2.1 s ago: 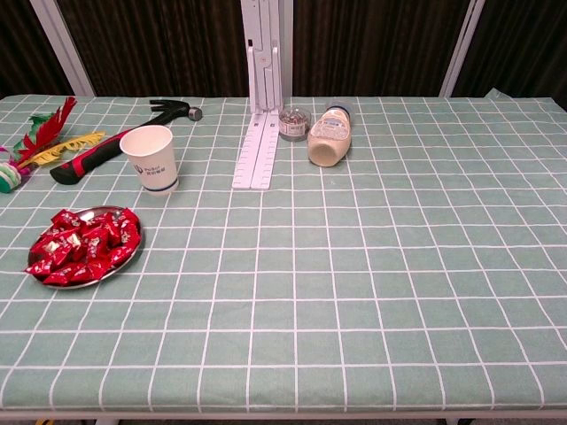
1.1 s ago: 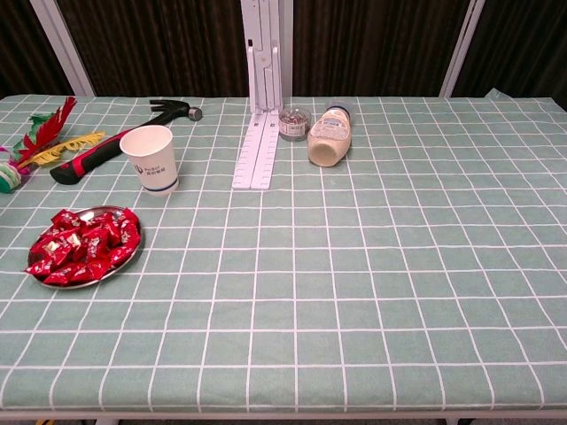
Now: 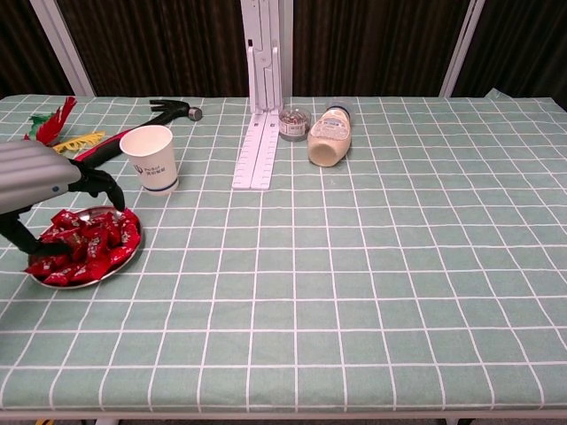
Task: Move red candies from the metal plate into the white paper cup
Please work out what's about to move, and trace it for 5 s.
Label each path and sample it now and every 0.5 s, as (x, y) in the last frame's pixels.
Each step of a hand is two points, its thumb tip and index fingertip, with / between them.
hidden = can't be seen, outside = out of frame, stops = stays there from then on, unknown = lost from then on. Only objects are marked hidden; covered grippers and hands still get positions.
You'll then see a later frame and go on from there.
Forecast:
red wrapped candy: (96, 243) (96, 243) (96, 243) (100, 241) (101, 238) (86, 202) (97, 150) (132, 121) hidden hidden hidden
left robot hand: (71, 249)/(121, 209) (81, 256)/(120, 225) (86, 255)/(118, 228) (89, 251)/(120, 228) (89, 246)/(115, 223) (79, 206)/(91, 192) (91, 154)/(101, 140) (130, 125)/(142, 111) (119, 142)/(148, 114) (52, 222)/(97, 169) (45, 265)/(94, 218)

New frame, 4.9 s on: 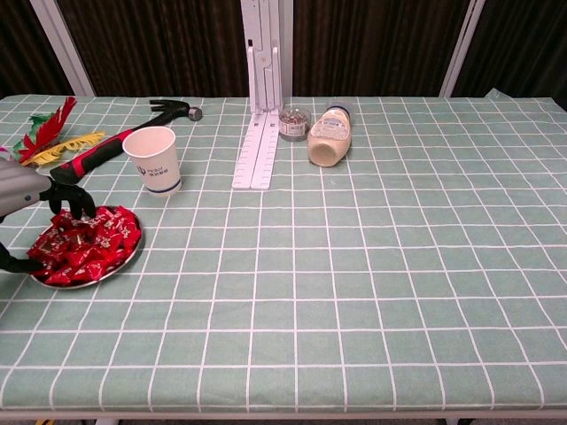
red wrapped candy: (75, 241) (75, 241) (77, 243) (81, 242) (81, 238) (70, 221) (105, 111) (145, 117) hidden hidden hidden
left robot hand: (43, 265)/(93, 216) (52, 266)/(97, 225) (67, 259)/(97, 235) (79, 253)/(100, 242) (82, 250)/(100, 236) (78, 232)/(85, 222) (112, 121)/(116, 113) (146, 125)/(156, 123) (122, 110)/(151, 81) (94, 197)/(134, 159) (108, 249)/(140, 220)

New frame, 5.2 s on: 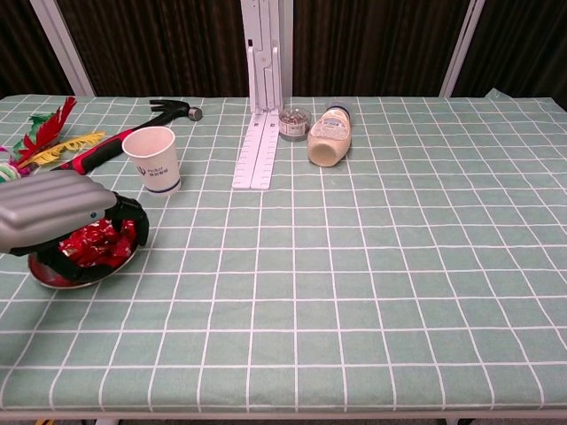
red wrapped candy: (108, 231) (105, 233) (105, 231) (96, 232) (92, 230) (88, 200) (99, 135) (136, 100) (145, 108) (155, 133) (160, 145)
red wrapped candy: (99, 258) (93, 256) (89, 259) (89, 257) (91, 249) (91, 220) (103, 155) (139, 118) (147, 125) (145, 143) (145, 152)
red wrapped candy: (55, 243) (53, 244) (50, 245) (47, 246) (33, 251) (14, 256) stops
red wrapped candy: (67, 250) (64, 247) (58, 245) (56, 244) (54, 243) (51, 241) stops
left robot hand: (113, 269)/(143, 244) (100, 265)/(127, 242) (87, 272)/(132, 230) (91, 271)/(118, 237) (96, 259)/(106, 243) (98, 228)/(103, 216) (111, 163)/(117, 154) (147, 127)/(151, 120) (155, 133)/(160, 128) (151, 135)/(163, 128) (124, 123)/(141, 95)

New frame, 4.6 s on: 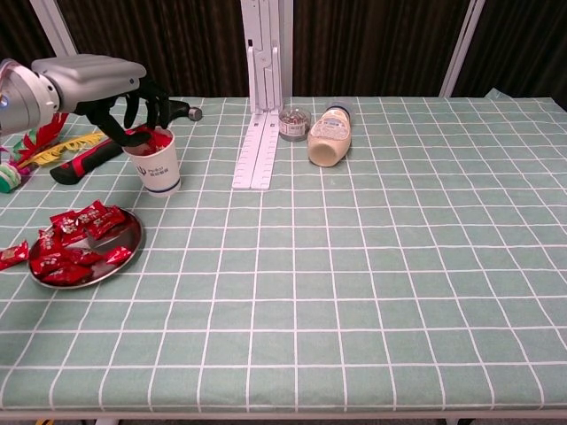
red wrapped candy: (12, 255) (12, 255) (12, 255) (12, 255) (13, 255) (12, 255) (23, 178) (97, 131) (142, 137) (147, 152) (147, 152)
left robot hand: (150, 135)/(164, 127) (118, 120)/(136, 87) (44, 190)/(59, 163) (0, 244)/(13, 220) (5, 264)/(20, 239) (20, 266)/(25, 246) (29, 189)/(34, 169) (103, 141)/(108, 123) (134, 131)/(149, 113) (80, 158)/(101, 131) (51, 215)/(73, 187)

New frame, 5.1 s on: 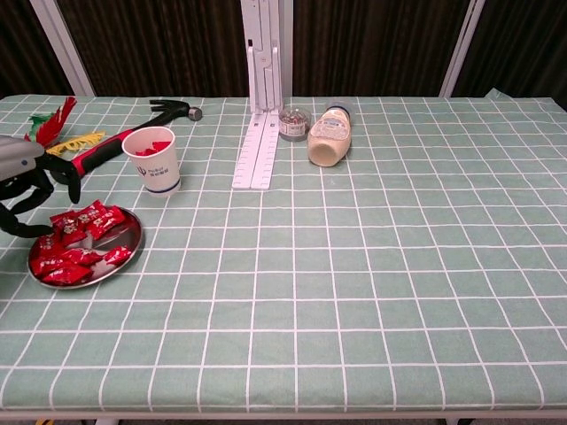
red wrapped candy: (91, 212) (95, 215) (96, 220) (87, 221) (85, 217) (114, 139) (147, 117) (148, 128) (153, 139) (156, 144) (157, 145)
red wrapped candy: (66, 221) (66, 221) (69, 219) (70, 217) (74, 212) (101, 136) (136, 120) (136, 131) (136, 139) (143, 148) (144, 151)
left robot hand: (52, 229)/(75, 203) (65, 236)/(85, 214) (66, 236)/(86, 216) (76, 239)/(82, 215) (74, 229)/(83, 211) (103, 150)/(109, 133) (138, 129)/(144, 112) (141, 138)/(144, 122) (135, 143)/(144, 132) (107, 121)/(127, 103) (55, 179)/(75, 152)

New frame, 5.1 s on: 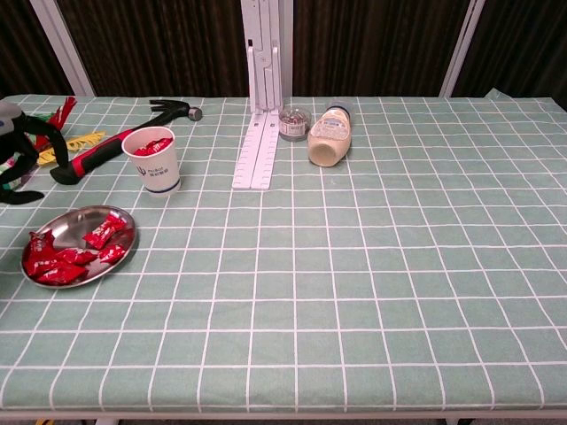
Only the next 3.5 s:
red wrapped candy: (42, 245) (42, 245) (44, 245) (52, 237) (76, 176) (120, 109) (146, 129) (146, 138)
left robot hand: (43, 195)/(64, 166) (35, 230)/(60, 204) (35, 250)/(58, 226) (46, 246)/(63, 227) (72, 184)/(82, 168) (117, 116)/(125, 100) (141, 130)/(154, 112) (137, 132)/(160, 106)

